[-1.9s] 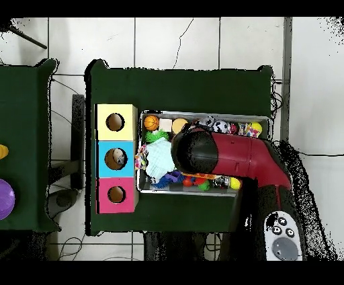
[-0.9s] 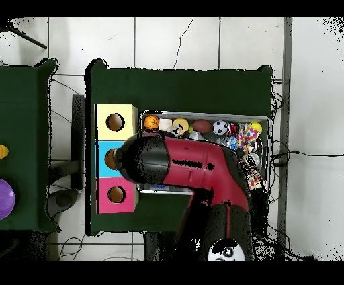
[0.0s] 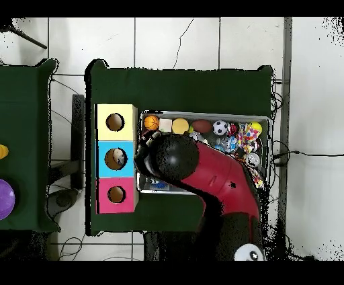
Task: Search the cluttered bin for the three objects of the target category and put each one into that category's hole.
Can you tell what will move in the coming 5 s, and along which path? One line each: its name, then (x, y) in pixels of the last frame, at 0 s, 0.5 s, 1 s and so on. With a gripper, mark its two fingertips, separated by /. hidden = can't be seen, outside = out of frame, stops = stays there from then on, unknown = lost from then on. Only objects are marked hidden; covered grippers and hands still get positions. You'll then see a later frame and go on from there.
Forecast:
gripper: (163, 146)/(163, 146) (162, 153)/(162, 153) (142, 168)/(142, 168) (135, 178)/(135, 178) (160, 173)/(160, 173) (177, 145)/(177, 145) (186, 131)/(187, 133) (182, 123)/(190, 132) (176, 122)/(184, 131) (163, 122)/(171, 131) (163, 120)/(169, 130)

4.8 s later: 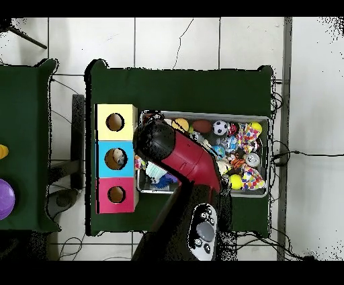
gripper: (162, 120)/(168, 130) (165, 122)/(171, 131) (163, 120)/(167, 131) (162, 118)/(166, 128) (162, 118)/(166, 128) (157, 123)/(161, 133) (155, 127)/(159, 137) (156, 128)/(159, 138) (157, 125)/(161, 135) stops

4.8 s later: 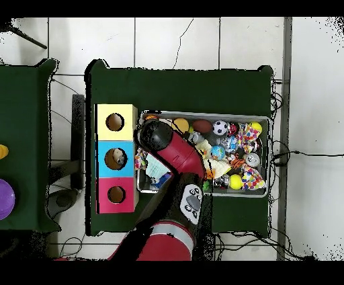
gripper: (157, 127)/(159, 135) (160, 129)/(164, 136) (168, 128)/(173, 136) (170, 120)/(175, 129) (162, 119)/(167, 128) (148, 121)/(153, 130) (144, 129)/(149, 137) (144, 144)/(148, 152) (137, 163)/(140, 172) (131, 169)/(133, 178) (130, 168)/(131, 177)

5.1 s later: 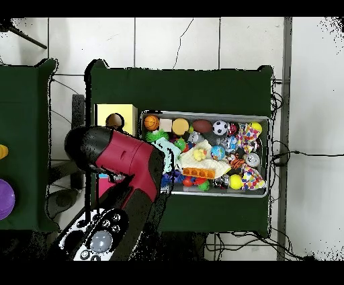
gripper: (129, 168)/(130, 177) (130, 166)/(131, 175) (133, 165)/(133, 174) (131, 163)/(131, 172) (129, 161)/(129, 170) (133, 158)/(132, 170) (133, 156)/(133, 167) (150, 149)/(150, 160) (201, 132)/(202, 144) (226, 116)/(227, 129) (224, 108)/(226, 120)

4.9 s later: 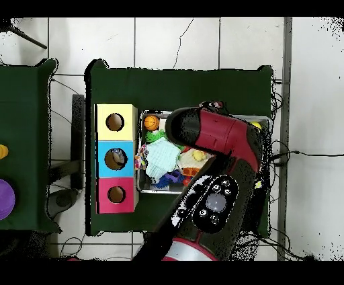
gripper: (225, 109)/(227, 121) (222, 108)/(224, 119) (221, 114)/(224, 124) (220, 118)/(224, 128) (222, 125)/(226, 135) (225, 129)/(230, 139) (226, 126)/(230, 135) (223, 123)/(227, 132) (222, 123)/(226, 132) (227, 122)/(230, 132) (230, 131)/(234, 140)

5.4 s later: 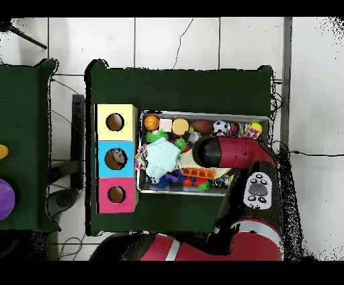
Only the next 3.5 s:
gripper: (227, 138)/(231, 148) (225, 144)/(229, 153) (223, 144)/(228, 152) (228, 141)/(234, 149) (232, 141)/(237, 149) (228, 139)/(232, 148) (226, 147)/(229, 157) (217, 140)/(221, 149)

